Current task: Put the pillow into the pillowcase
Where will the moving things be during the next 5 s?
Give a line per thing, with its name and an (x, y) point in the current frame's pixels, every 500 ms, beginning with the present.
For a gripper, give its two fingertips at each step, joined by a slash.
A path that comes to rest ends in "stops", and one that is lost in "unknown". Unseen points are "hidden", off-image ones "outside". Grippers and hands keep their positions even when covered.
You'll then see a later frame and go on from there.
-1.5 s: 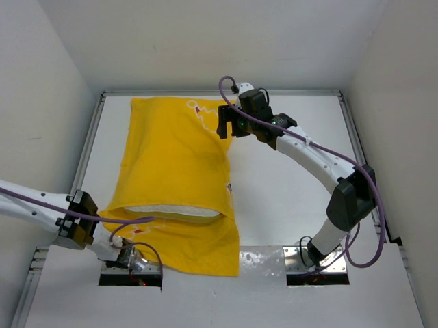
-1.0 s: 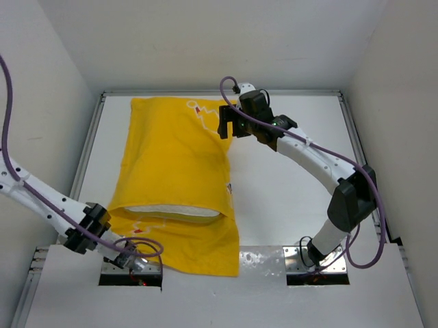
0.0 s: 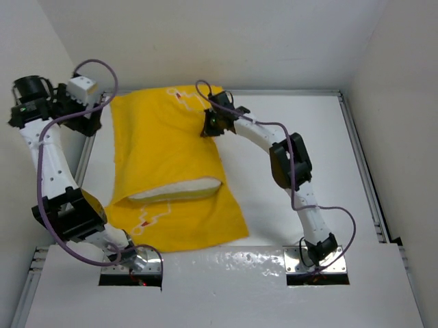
yellow Pikachu pillowcase: (172, 172) (173, 163) (174, 153) (169, 150) (172, 140) (180, 136) (188, 137) (193, 140) (196, 141) stops
white pillow with green band: (168, 146) (166, 138) (163, 131) (162, 127) (166, 118) (173, 116) (178, 119) (184, 123) (186, 126) stops
robot's left gripper: (81, 112)/(102, 125) (169, 127)/(180, 146) (182, 161)/(191, 182) (175, 160)/(176, 161) (187, 127)/(189, 128) (210, 114)/(212, 115) (217, 122)/(218, 122) (215, 125)/(216, 126) (212, 142)/(213, 143) (216, 155)/(219, 160) (221, 134)/(234, 149)
robot's right gripper: (204, 135)/(205, 135) (216, 100)/(237, 102) (247, 165)/(268, 168) (241, 170)/(255, 171) (225, 167)/(238, 168) (215, 148)/(230, 152) (225, 138)/(239, 145) (243, 150)/(244, 151) (252, 151)/(252, 151) (251, 146)/(252, 146) (252, 138)/(252, 138)

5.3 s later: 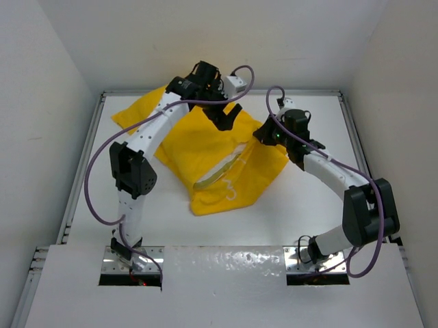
yellow Pikachu pillowcase: (201, 141) (202, 141) (203, 138) (204, 134) (205, 135) (205, 135) (204, 134) (202, 131) (203, 130) (205, 134) (207, 137)
robot's left gripper: (219, 112)/(233, 129) (208, 155)/(219, 170) (215, 157)/(216, 158) (215, 149)/(216, 150) (220, 149)/(221, 149) (220, 149)/(221, 149) (219, 147)/(220, 148) (219, 136)/(220, 137) (222, 151)/(224, 152) (202, 101)/(221, 110) (101, 106)/(113, 103)
robot's right gripper: (254, 133)/(254, 133) (253, 132)/(253, 132) (259, 134)/(260, 134) (264, 137)/(265, 137) (252, 145)/(269, 147) (242, 159)/(258, 164) (249, 165)/(249, 165) (234, 158)/(234, 158) (235, 137)/(235, 137) (241, 138)/(262, 138) (249, 166)/(267, 159)

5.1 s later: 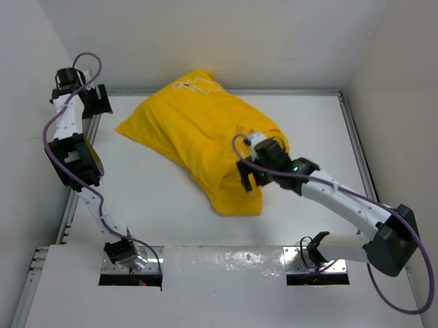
yellow Pikachu pillowcase: (207, 137) (207, 136) (210, 136) (196, 105) (169, 128) (196, 116) (199, 133) (201, 152) (209, 159) (214, 161) (214, 161)
robot's left gripper: (97, 116)/(114, 111) (117, 133)/(137, 131) (128, 128)/(129, 128) (78, 59)/(79, 59) outside (23, 17)/(25, 17) (35, 34)/(38, 34) (81, 74)/(82, 74) (108, 97)/(115, 95) (97, 98)/(117, 95) (97, 108)/(118, 106)
robot's right gripper: (243, 182)/(263, 172) (228, 219)/(246, 201) (242, 203)/(243, 203) (269, 109)/(270, 109) (339, 73)/(341, 73) (352, 91)/(353, 91) (358, 94)/(360, 93) (319, 89)/(320, 88) (276, 85)/(294, 82) (312, 75)/(336, 73) (301, 134)/(321, 134)

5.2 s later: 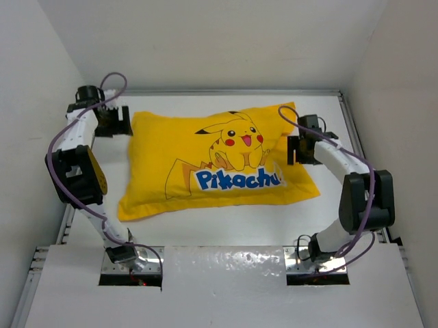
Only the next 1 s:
robot's left gripper: (115, 135)/(133, 134) (135, 146)/(143, 146) (140, 149)/(141, 149)
robot's right gripper: (294, 163)/(313, 163) (304, 181)/(305, 181) (311, 194)/(315, 197)

